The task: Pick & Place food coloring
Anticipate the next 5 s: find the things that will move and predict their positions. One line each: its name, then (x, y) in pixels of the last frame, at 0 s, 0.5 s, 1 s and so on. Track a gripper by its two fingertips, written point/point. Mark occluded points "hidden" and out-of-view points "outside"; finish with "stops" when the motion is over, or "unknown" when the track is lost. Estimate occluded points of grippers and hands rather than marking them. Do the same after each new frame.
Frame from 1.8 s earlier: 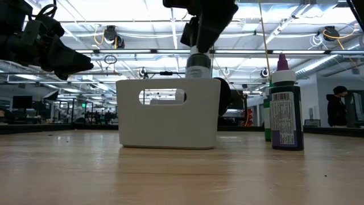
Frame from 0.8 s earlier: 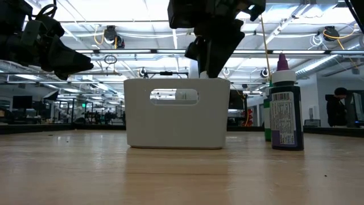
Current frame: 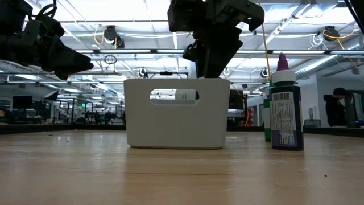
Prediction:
robot's right gripper: (205, 85)/(200, 87) (207, 82)/(198, 89) (213, 44)/(207, 54) (266, 75)/(263, 78) (269, 93)/(265, 96) (267, 93)/(264, 97) (268, 93)/(265, 97) (267, 91)/(264, 96) (267, 92)/(265, 96) (268, 94)/(265, 99) (270, 99)/(266, 103)

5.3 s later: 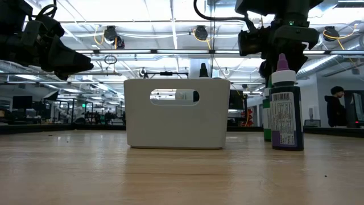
white plastic bin: (177, 114) (177, 114) (177, 114) (177, 114) (177, 114) (177, 114) (183, 114) (191, 113) stops
black food coloring bottle: (204, 104) (204, 104) (204, 104) (204, 104) (204, 104) (204, 104) (207, 104) (212, 104) stops
green food coloring bottle: (272, 111) (268, 110) (258, 94) (219, 29) (195, 19) (209, 50) (215, 77) (219, 100) stops
robot's right gripper: (270, 97)/(266, 101) (270, 98)/(267, 101) (254, 83)/(252, 85) (219, 10)/(217, 16) outside (205, 28)/(202, 35) (211, 54)/(207, 60) (216, 78)/(212, 83) stops

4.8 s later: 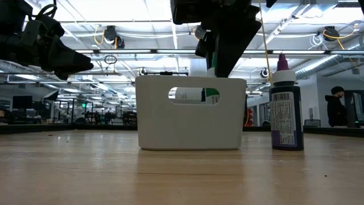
purple food coloring bottle: (286, 104) (286, 104) (286, 104) (286, 104) (286, 104) (270, 76) (255, 47) (240, 19) (200, 7) (191, 28) (195, 59)
robot's right gripper: (216, 78)/(211, 85) (217, 77)/(211, 85) (217, 61)/(210, 74) (234, 30)/(230, 44) (285, 70)/(276, 77) (286, 85)/(277, 92) (280, 85)/(275, 89) (241, 2)/(239, 9) outside (191, 7)/(187, 16) (194, 36)/(189, 43)

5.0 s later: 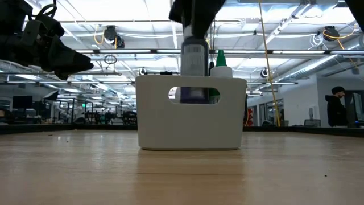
white plastic bin: (191, 113) (195, 112) (196, 112) stops
green food coloring bottle: (221, 100) (226, 100) (229, 100) stops
purple food coloring bottle: (195, 59) (201, 93) (204, 97) (207, 99) stops
robot's right gripper: (194, 36)/(189, 43) (200, 71)/(195, 76) (203, 77)/(197, 83) (208, 60)/(198, 77) outside/(261, 14) outside outside outside outside outside outside

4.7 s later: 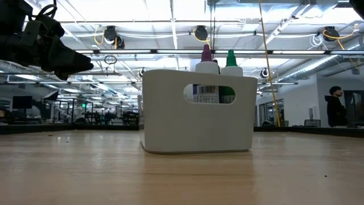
blue food coloring bottle: hidden hidden hidden hidden hidden hidden (204, 27) (199, 49) (199, 56) (206, 67) (214, 79)
robot's right gripper: outside outside outside outside outside outside outside/(210, 6) (203, 33)/(201, 40) (203, 38)/(201, 44) (206, 32)/(203, 39) (221, 56)/(216, 62)

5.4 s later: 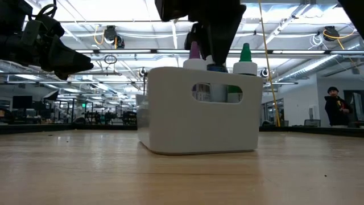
white plastic bin: (200, 111) (212, 110) stops
green food coloring bottle: (242, 98) (257, 99) stops
purple food coloring bottle: (196, 99) (212, 97) stops
blue food coloring bottle: (218, 90) (226, 98) (223, 98) stops
robot's right gripper: (219, 65)/(214, 72) (233, 79)/(226, 89) (216, 48)/(212, 66) outside/(226, 6) (253, 48)/(252, 58) (271, 46)/(262, 59) (281, 44)/(271, 56) (287, 53)/(278, 63) stops

